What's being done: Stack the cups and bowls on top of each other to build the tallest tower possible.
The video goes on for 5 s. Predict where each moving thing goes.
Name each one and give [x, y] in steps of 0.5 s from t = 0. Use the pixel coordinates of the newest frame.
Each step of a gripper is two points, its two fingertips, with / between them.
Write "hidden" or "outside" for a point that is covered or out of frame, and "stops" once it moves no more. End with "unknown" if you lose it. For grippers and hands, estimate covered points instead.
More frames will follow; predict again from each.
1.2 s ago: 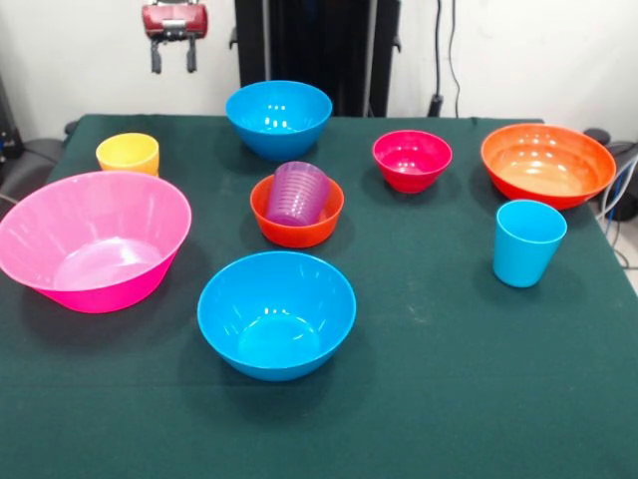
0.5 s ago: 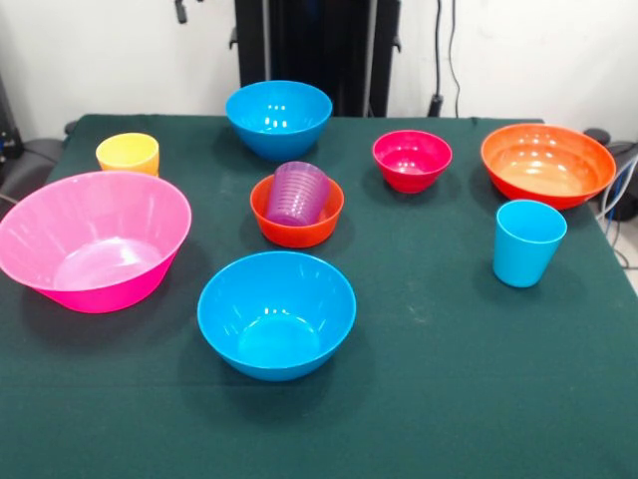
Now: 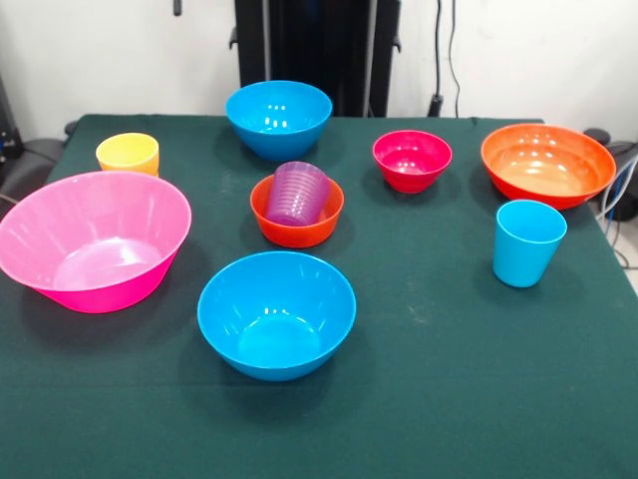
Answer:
gripper: outside/[179, 8] [194, 0]/[186, 16] [201, 9]/[193, 25] [209, 12]/[201, 27] [210, 20]/[201, 34] [205, 43]/[193, 56] [194, 59]/[180, 72] [187, 72]/[170, 84] [179, 93]/[160, 102] [160, 106]/[140, 111] [172, 117]/[150, 123]

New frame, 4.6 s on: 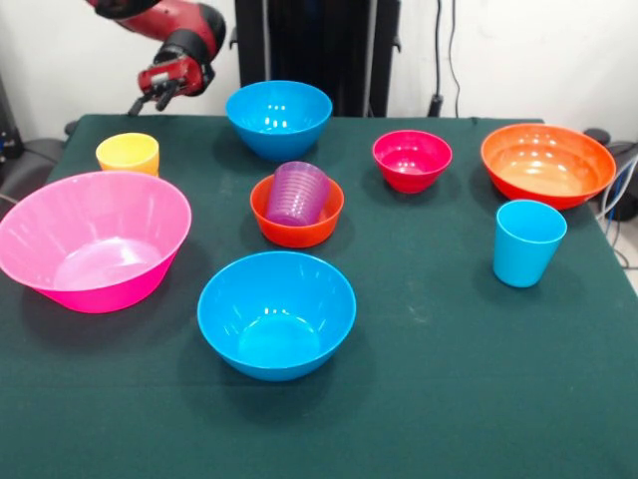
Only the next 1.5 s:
gripper: [159, 106]/[139, 111] [178, 119]/[157, 126] [190, 126]/[168, 133] [188, 124]/[167, 133]

